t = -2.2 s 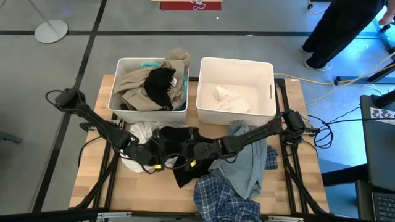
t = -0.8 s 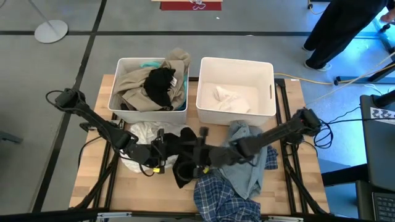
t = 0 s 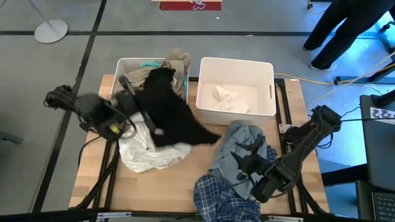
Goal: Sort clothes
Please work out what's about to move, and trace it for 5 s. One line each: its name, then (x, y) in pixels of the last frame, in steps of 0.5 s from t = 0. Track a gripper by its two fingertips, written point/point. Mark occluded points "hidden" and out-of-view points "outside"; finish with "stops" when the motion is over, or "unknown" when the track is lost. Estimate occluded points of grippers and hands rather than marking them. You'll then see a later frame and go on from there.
black garment: (172, 114) (143, 65) (147, 63) (156, 72) (160, 76) stops
robot's left gripper: (161, 87)/(162, 88) (104, 22)/(106, 23) (126, 25)/(128, 26) (153, 65)/(154, 66) (161, 88)/(162, 88) (163, 91)/(164, 91) (158, 82)/(163, 85) (145, 76)/(150, 79) (148, 95)/(152, 100) (147, 126)/(150, 132) (144, 150)/(148, 156)

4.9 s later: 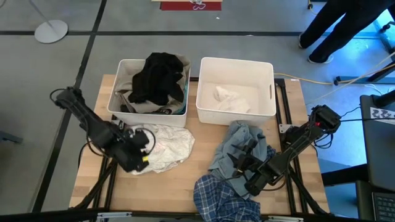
white garment: (154, 148) (155, 148) (155, 148) (165, 154) (168, 157) (169, 158) (170, 158) (170, 157) (169, 157) (173, 154) (178, 149)
robot's left gripper: (146, 147)/(149, 153) (139, 149)/(143, 155) (142, 156)/(146, 161) (157, 166)/(159, 172) (161, 170)/(162, 177) (148, 161)/(150, 167) (155, 165)/(157, 170) (160, 165)/(162, 171) (160, 165)/(161, 171) (160, 138)/(162, 145) (158, 135)/(161, 140)
robot's right gripper: (227, 154)/(231, 146) (222, 158)/(226, 149) (210, 170)/(211, 160) (191, 175)/(191, 165) (185, 168)/(185, 157) (176, 168)/(176, 154) (176, 164)/(177, 151) (173, 164)/(174, 152) (176, 159)/(176, 156) (178, 154)/(178, 152) (183, 145)/(183, 143)

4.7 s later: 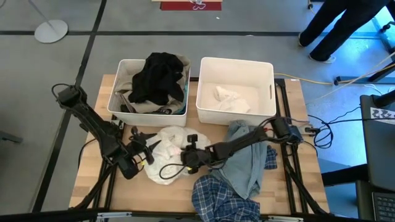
white garment: (175, 153) (181, 147) (204, 120) (228, 94) (244, 78) (234, 80) (230, 84) (228, 90) (227, 95) stops
robot's left gripper: (158, 135)/(161, 141) (158, 135)/(161, 141) (160, 138)/(163, 143) (160, 138)/(163, 144) (161, 139)/(164, 145) (161, 140)/(165, 145) (162, 141)/(166, 147) stops
robot's right gripper: (181, 151)/(181, 149) (186, 140)/(186, 138) (201, 114)/(202, 111) (249, 67)/(251, 65) (280, 37)/(283, 35) (250, 37)/(253, 35) (236, 78)/(238, 77) (227, 92)/(229, 90) (229, 91)/(235, 82) (226, 111)/(231, 97) (236, 158)/(236, 143)

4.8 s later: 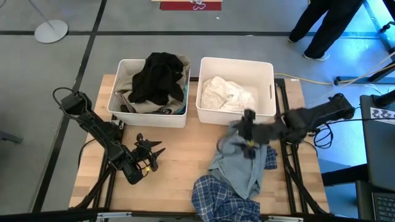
blue plaid garment: (226, 195) (226, 195) (226, 195) (225, 195) (212, 175) (209, 172) (208, 171) (205, 169) (202, 167) (196, 154) (188, 134)
light blue shirt: (241, 159) (241, 159) (241, 159) (239, 158) (230, 149) (228, 148) (228, 148) (228, 148) (228, 149) (227, 150) (224, 151)
robot's left gripper: (162, 143)/(166, 149) (162, 143)/(166, 149) (173, 151)/(175, 157) (185, 175)/(184, 183) (189, 168)/(189, 176) (190, 167)/(190, 175) (188, 166)/(188, 173) (189, 164)/(189, 171) (177, 166)/(177, 174) (160, 158)/(162, 165) (159, 155)/(162, 161)
robot's right gripper: (230, 142)/(231, 128) (238, 175)/(236, 160) (239, 172)/(238, 158) (240, 180)/(239, 167) (220, 151)/(223, 139) (224, 164)/(225, 150) (218, 188)/(215, 174) (208, 171)/(207, 161) (209, 165)/(208, 163) (207, 155)/(207, 154) (202, 124)/(202, 122)

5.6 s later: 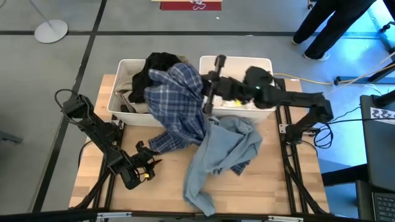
blue plaid garment: (178, 110) (172, 106) (171, 107) (172, 106) stops
light blue shirt: (221, 153) (213, 153) (212, 153) (211, 153) (210, 153) (209, 152) (210, 151) (219, 150) (233, 151) (234, 154) (235, 157)
robot's right gripper: (189, 75)/(189, 73) (170, 66)/(171, 64) (170, 77)/(173, 72) (199, 111)/(202, 97) (206, 164)/(203, 151) (199, 156)/(198, 145) (202, 152)/(202, 151) (219, 151)/(219, 151) (245, 148)/(245, 147) (250, 161)/(253, 153) (225, 152)/(229, 138)

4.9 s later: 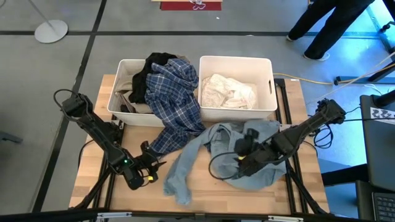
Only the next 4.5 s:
light blue shirt: (235, 157) (235, 158) (235, 158) (234, 158) (233, 158) (231, 160) (229, 161) (227, 160) stops
robot's left gripper: (165, 155)/(167, 162) (159, 141)/(162, 147) (163, 135)/(166, 140) (163, 133)/(167, 139) (163, 133)/(167, 139) (165, 136)/(168, 141) (166, 138)/(169, 145) (162, 129)/(164, 136) (154, 113)/(157, 120) (152, 92)/(158, 104)
robot's right gripper: (233, 158)/(237, 145) (208, 142)/(212, 129) (198, 132)/(202, 121) (188, 130)/(192, 119) (182, 131)/(186, 121) (181, 123)/(181, 122) (186, 122)/(186, 122) (182, 106)/(182, 106) (182, 82)/(182, 81) (181, 84)/(181, 83)

